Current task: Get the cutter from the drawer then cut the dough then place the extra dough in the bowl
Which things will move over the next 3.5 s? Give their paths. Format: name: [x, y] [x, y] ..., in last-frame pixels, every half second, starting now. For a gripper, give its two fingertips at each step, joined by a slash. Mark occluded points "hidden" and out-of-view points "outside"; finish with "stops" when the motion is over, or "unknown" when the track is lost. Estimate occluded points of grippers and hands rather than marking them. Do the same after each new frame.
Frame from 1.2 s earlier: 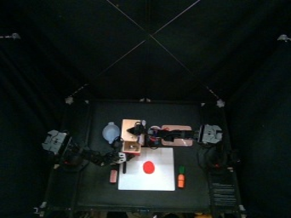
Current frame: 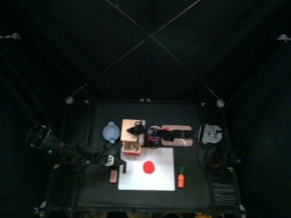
left gripper: [126, 163]/[126, 162] [122, 156]/[122, 152] [118, 149]/[118, 143] [115, 143]/[115, 135] stops
right gripper: [127, 130]/[127, 131] [128, 135]/[128, 138] [128, 140]/[128, 144] [130, 145]/[130, 149] [131, 145]/[131, 150] [132, 145]/[132, 149] [131, 145]/[131, 147] [130, 144]/[130, 146]

